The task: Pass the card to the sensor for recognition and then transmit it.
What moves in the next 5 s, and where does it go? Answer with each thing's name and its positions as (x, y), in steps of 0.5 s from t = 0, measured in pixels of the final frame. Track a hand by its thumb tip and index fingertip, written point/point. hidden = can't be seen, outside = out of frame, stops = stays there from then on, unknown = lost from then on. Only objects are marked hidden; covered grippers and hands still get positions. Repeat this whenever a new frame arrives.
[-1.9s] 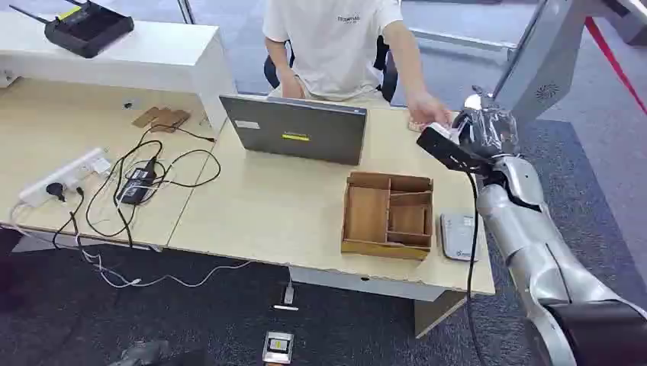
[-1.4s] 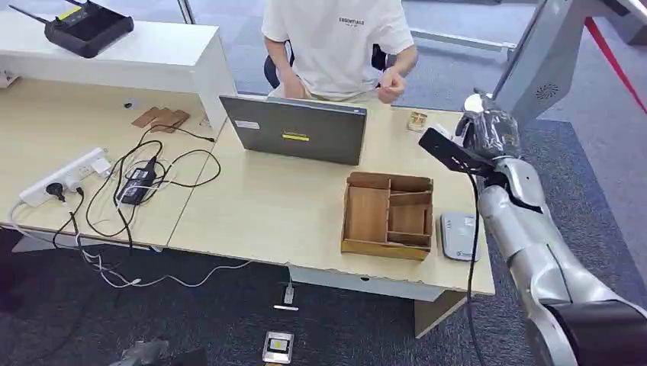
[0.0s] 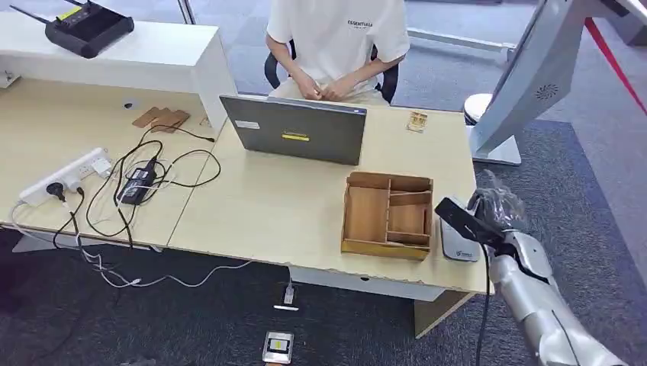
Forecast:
white card: (460, 208) (457, 218) (454, 222) (462, 207) (508, 147) (518, 118) (464, 99) (410, 91) (356, 84) (317, 88) (318, 93)
right robot hand: (467, 210)/(477, 195) (463, 218)/(473, 202) (460, 222)/(470, 207) (468, 211)/(480, 195) (508, 157)/(523, 141) (519, 120)/(535, 104) (484, 106)/(497, 85) (481, 113)/(498, 83) (479, 119)/(499, 81) (452, 138)/(496, 88) (450, 180)/(487, 138)
human hand on the left: (319, 90)/(318, 99) (319, 91)/(318, 100) (319, 91)/(317, 100) (321, 92)/(318, 100) (318, 91)/(316, 100) (310, 95)/(306, 103) (310, 95)/(306, 103) (310, 93)/(307, 102) (309, 92)/(307, 101) (307, 83)/(305, 97) (312, 86)/(309, 98)
human hand on the right: (322, 90)/(326, 99) (322, 91)/(325, 99) (321, 91)/(325, 99) (323, 92)/(325, 99) (349, 85)/(355, 94) (431, 99)/(451, 112) (433, 95)/(449, 94) (396, 84)/(402, 90) (358, 73)/(356, 86) (327, 83)/(323, 95) (327, 91)/(328, 99)

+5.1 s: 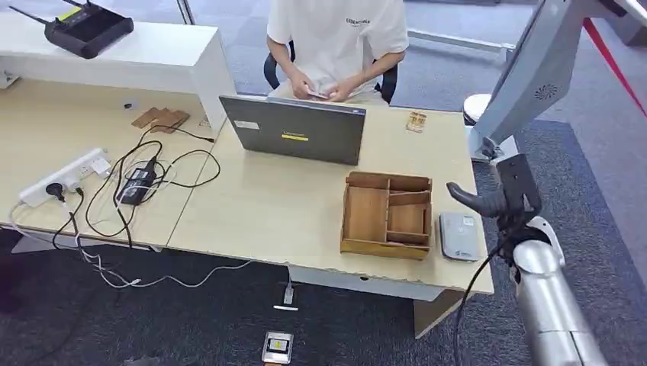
right robot hand: (450, 186)/(485, 145) (430, 224)/(452, 170) (420, 252)/(434, 192) (420, 256)/(431, 201) (421, 253)/(431, 207) (421, 250)/(429, 203) (416, 249)/(424, 200) (412, 249)/(419, 202) (412, 247)/(419, 209) (413, 242)/(423, 223) (419, 239)/(431, 223)

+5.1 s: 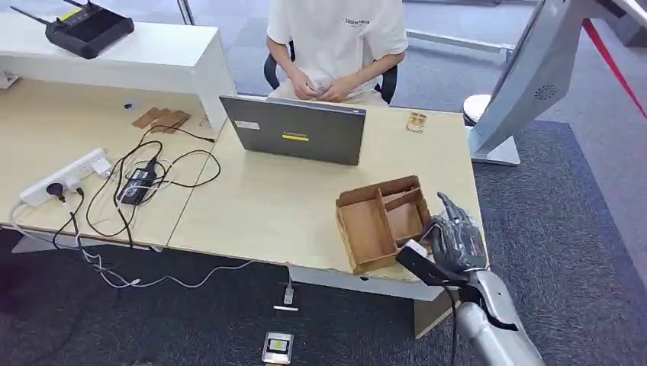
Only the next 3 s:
yellow-brown card: (429, 226) (451, 176) (440, 145) (429, 114) (427, 108) (369, 89) (322, 84)
right robot hand: (421, 239)/(434, 221) (452, 183)/(457, 165) (441, 151)/(446, 135) (430, 119)/(436, 105) (424, 110)/(438, 89) (429, 106)/(456, 55) (491, 80)/(544, 15)
human hand on the right: (326, 89)/(319, 98) (365, 67)/(362, 80) (383, 81)/(386, 90) (400, 95)/(411, 99) (415, 107)/(428, 112) (369, 90)/(372, 99) (330, 85)/(326, 94)

